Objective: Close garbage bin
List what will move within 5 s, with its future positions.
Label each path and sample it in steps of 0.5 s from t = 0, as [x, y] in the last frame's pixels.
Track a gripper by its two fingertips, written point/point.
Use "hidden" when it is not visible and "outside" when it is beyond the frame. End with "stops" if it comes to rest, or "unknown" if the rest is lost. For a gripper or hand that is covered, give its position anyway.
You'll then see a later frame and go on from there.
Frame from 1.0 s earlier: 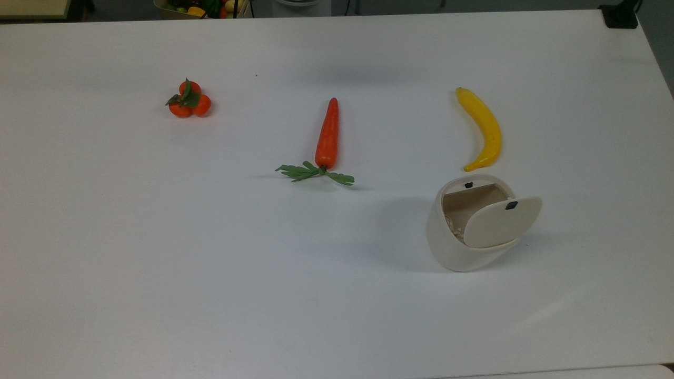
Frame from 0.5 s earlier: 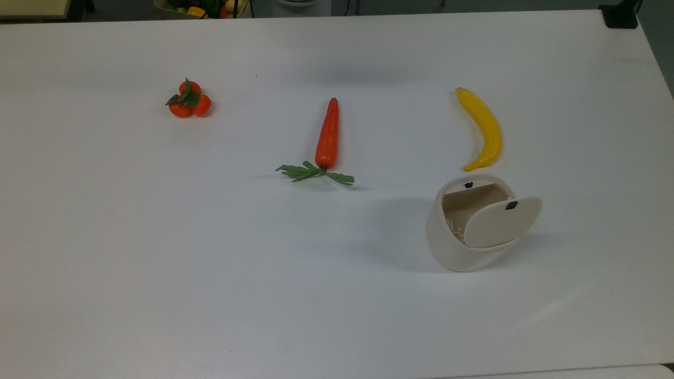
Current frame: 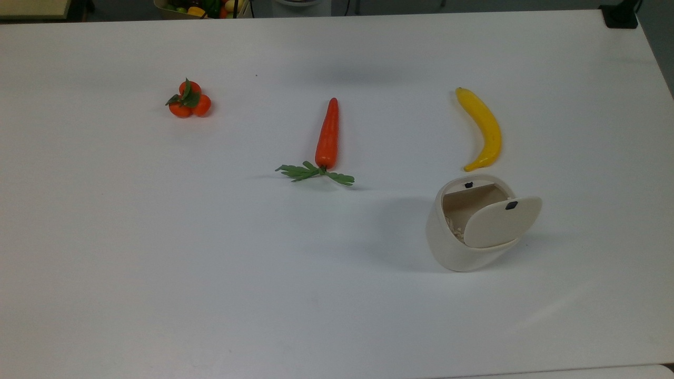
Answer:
gripper: outside [264, 4]/[309, 0] [288, 13]/[290, 13] [318, 41]/[318, 41] [378, 77]/[379, 77] [434, 128]/[434, 128] [469, 177]/[469, 176] [496, 202]/[497, 202] [494, 212]/[495, 212] stops

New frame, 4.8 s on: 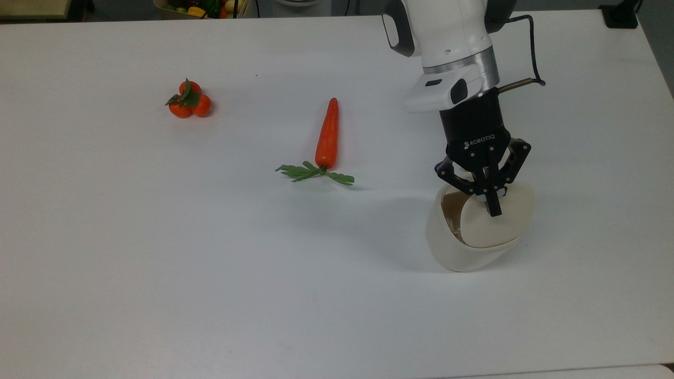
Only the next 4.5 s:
gripper: [496, 215]/[496, 215] [487, 215]/[487, 214] [487, 206]/[488, 206] [486, 200]/[486, 200] [486, 197]/[487, 196] [486, 194]/[487, 194] [465, 178]/[465, 178] [412, 100]/[416, 99] [318, 4]/[361, 2] outside

